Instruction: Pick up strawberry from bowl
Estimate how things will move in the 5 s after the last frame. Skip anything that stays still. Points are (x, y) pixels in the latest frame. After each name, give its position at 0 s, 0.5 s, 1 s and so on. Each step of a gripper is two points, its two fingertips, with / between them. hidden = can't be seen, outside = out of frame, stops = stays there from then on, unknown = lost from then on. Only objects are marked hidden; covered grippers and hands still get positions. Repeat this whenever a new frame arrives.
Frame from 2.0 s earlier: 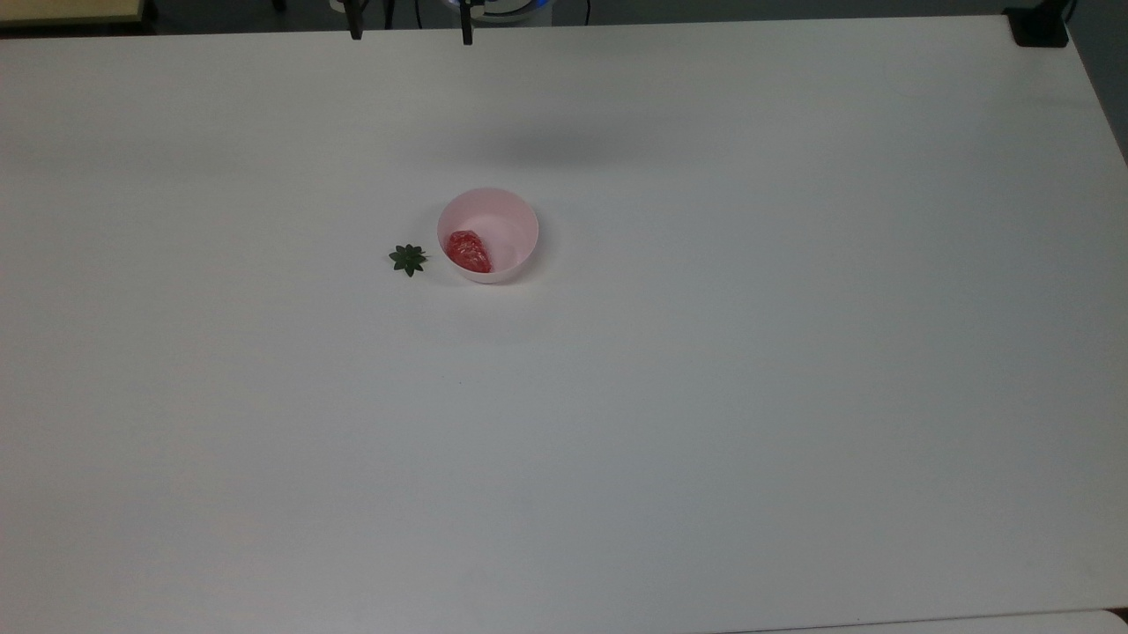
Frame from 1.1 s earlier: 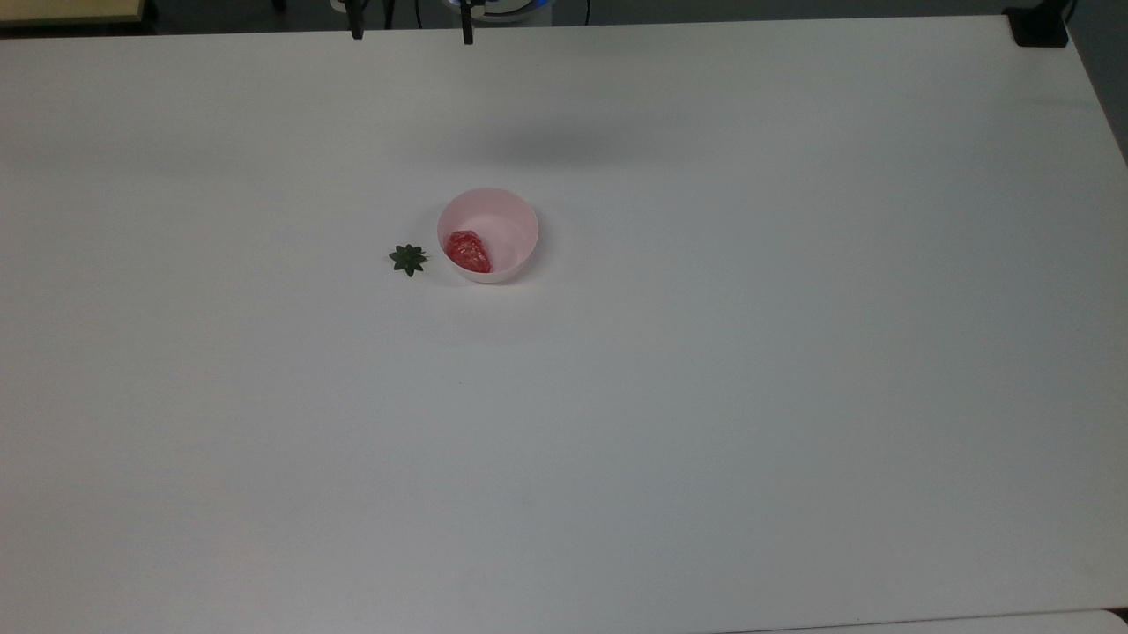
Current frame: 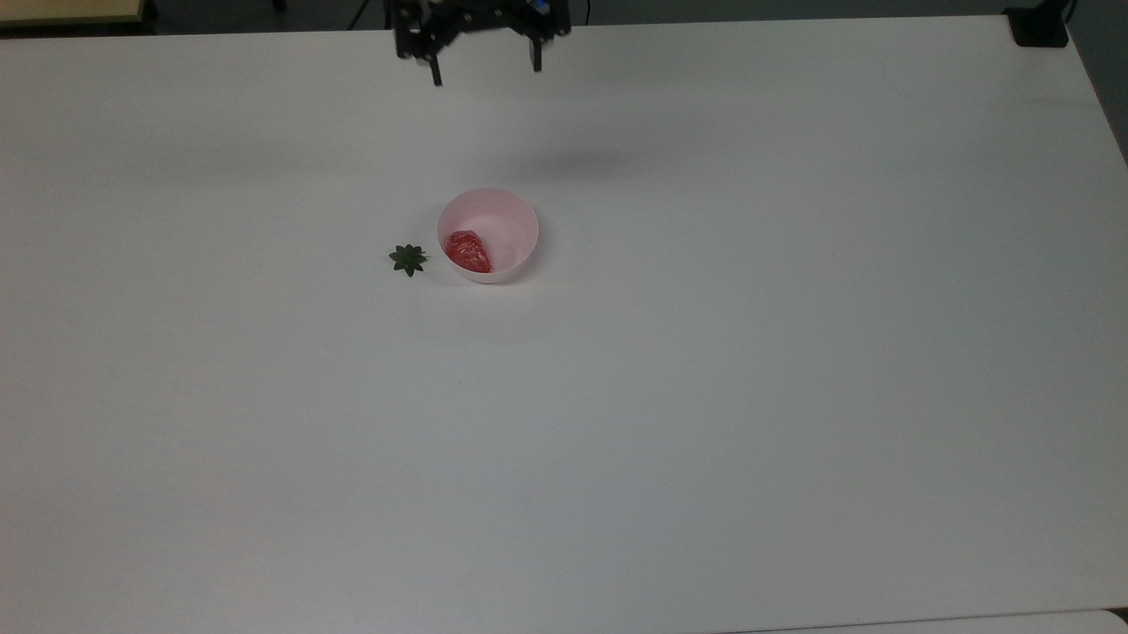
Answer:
black robot gripper: (437, 85)/(538, 70) (479, 180)/(531, 175) (470, 213)/(539, 210) (454, 235)/(523, 231) (448, 247)/(511, 245) (446, 248)/(509, 245) (444, 247)/(504, 244) (447, 245)/(505, 244) (452, 255)/(501, 255) (458, 255)/(489, 255) (458, 254)/(487, 254)

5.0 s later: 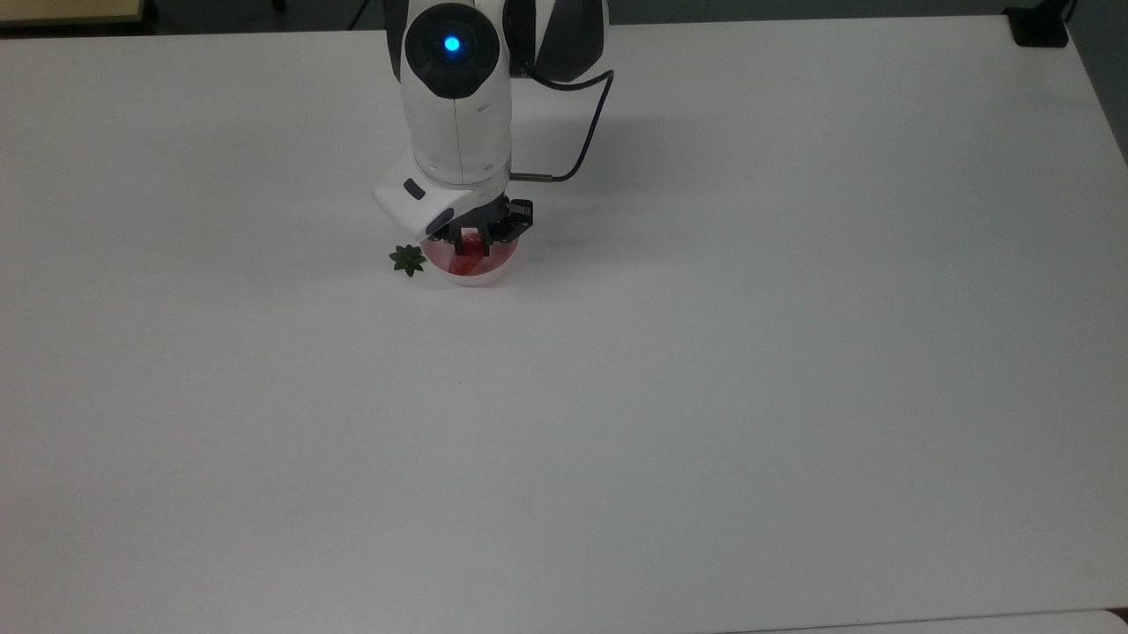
red strawberry: (469, 255) (474, 255) (472, 255) (460, 254) (419, 220) (328, 201) (278, 235) (281, 254) (291, 252) stops
black robot gripper: (458, 254)/(487, 254) (448, 252)/(497, 252) (449, 253)/(492, 253) (442, 252)/(480, 254) (402, 218)/(442, 220) (310, 199)/(352, 200) (259, 234)/(301, 233) (230, 256)/(299, 252) (197, 237)/(291, 244) (238, 135)/(341, 153) (316, 50)/(423, 73)

